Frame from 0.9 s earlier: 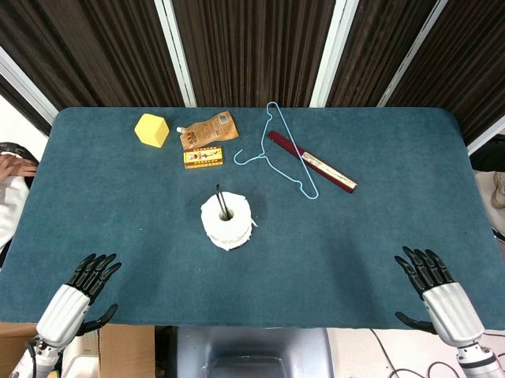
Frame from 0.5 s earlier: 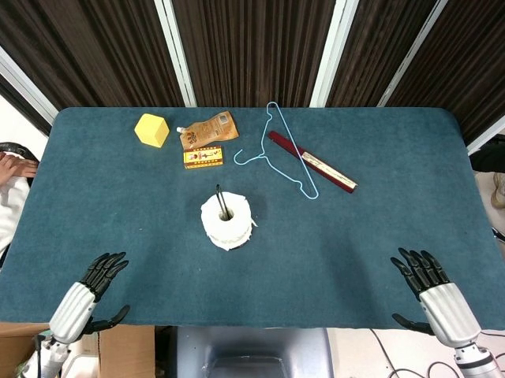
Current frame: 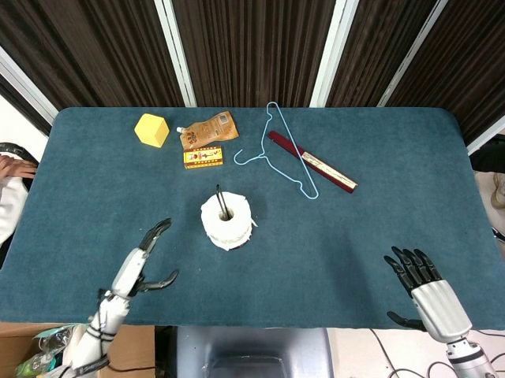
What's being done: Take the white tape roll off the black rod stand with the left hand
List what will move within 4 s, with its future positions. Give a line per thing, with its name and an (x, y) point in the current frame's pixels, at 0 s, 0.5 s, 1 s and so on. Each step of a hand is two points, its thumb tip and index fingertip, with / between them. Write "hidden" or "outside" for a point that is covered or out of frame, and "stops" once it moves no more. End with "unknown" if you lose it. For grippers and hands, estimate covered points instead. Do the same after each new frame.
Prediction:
white tape roll: (227, 220) (227, 220) (229, 220) (236, 223) (235, 202) (196, 160) (160, 167) (166, 195) (177, 211)
black rod stand with ring base: (227, 217) (227, 217) (229, 217) (238, 219) (246, 216) stops
left robot hand: (178, 271)/(170, 223) (208, 251)/(199, 209) (225, 241)/(212, 201) (232, 239)/(221, 201) (231, 222)/(213, 180) (189, 189)/(161, 137) (158, 192)/(133, 146) (163, 215)/(148, 175) (173, 229)/(164, 189)
right robot hand: (387, 313)/(384, 257) (391, 309)/(390, 253) (396, 308)/(398, 250) (399, 309)/(402, 251) (401, 313)/(402, 254) (399, 315)/(399, 257) (397, 317)/(397, 258) stops

